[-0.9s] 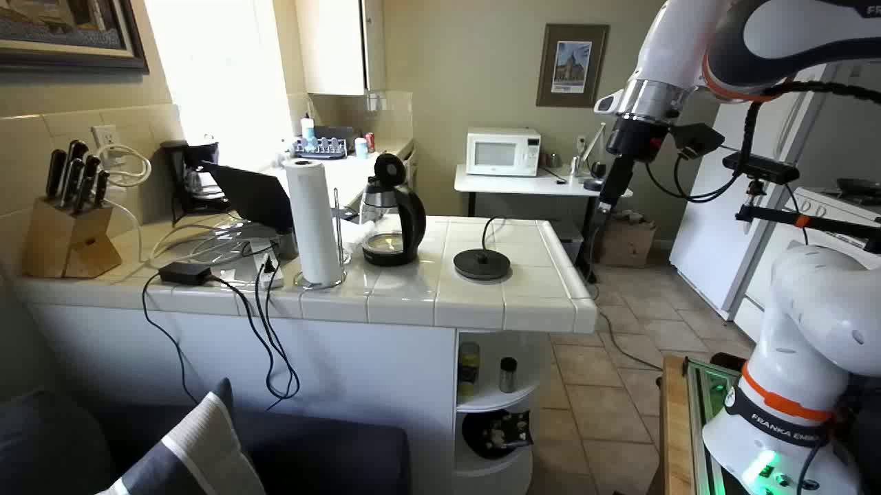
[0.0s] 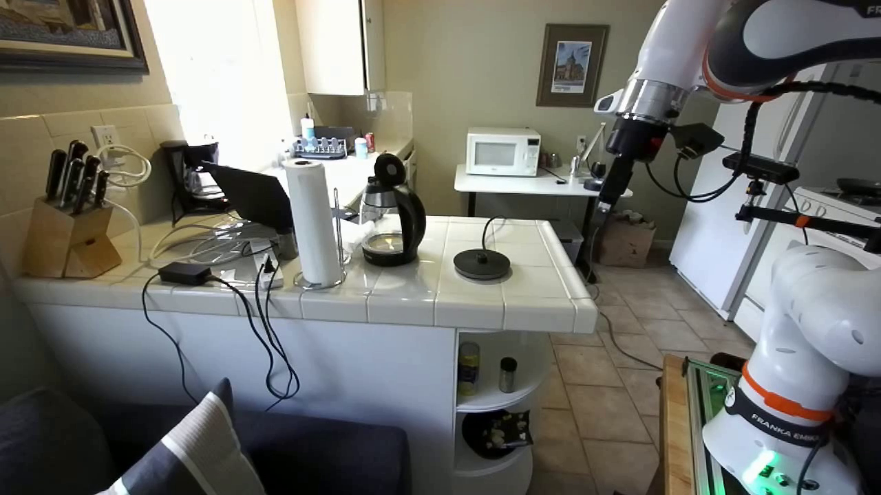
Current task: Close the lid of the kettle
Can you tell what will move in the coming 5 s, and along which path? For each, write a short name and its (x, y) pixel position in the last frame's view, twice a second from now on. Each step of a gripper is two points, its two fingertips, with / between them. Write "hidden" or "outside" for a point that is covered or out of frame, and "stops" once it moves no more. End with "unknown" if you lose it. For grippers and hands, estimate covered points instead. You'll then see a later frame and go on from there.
gripper: (599, 223)/(596, 227) (548, 200)/(535, 210) (490, 180)/(471, 193) (440, 175)/(418, 185) (427, 174)/(403, 183) (428, 157)/(400, 162) (399, 156)/(384, 158) (377, 158)/(377, 158) (381, 158)/(380, 158) (388, 168)/(388, 168) (388, 170)/(388, 170)

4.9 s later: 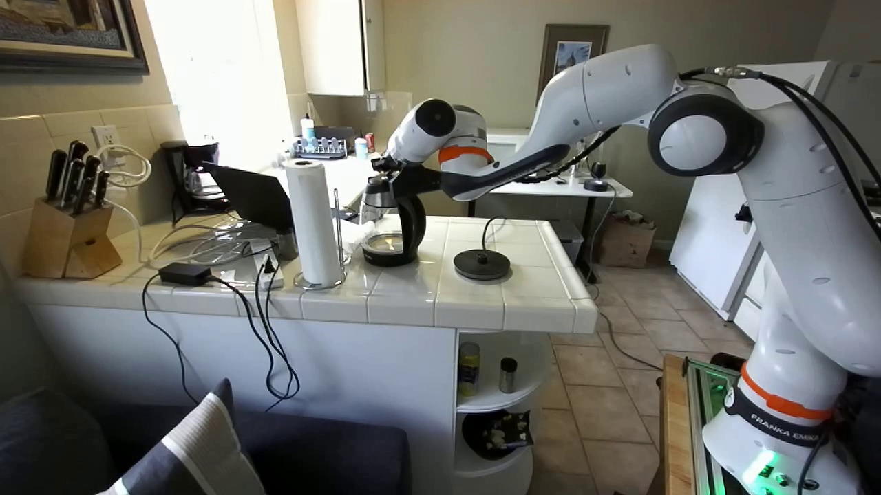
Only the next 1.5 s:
gripper: (388, 170)/(388, 170) (387, 164)/(387, 164) (406, 158)/(404, 158) (438, 159)/(417, 166)

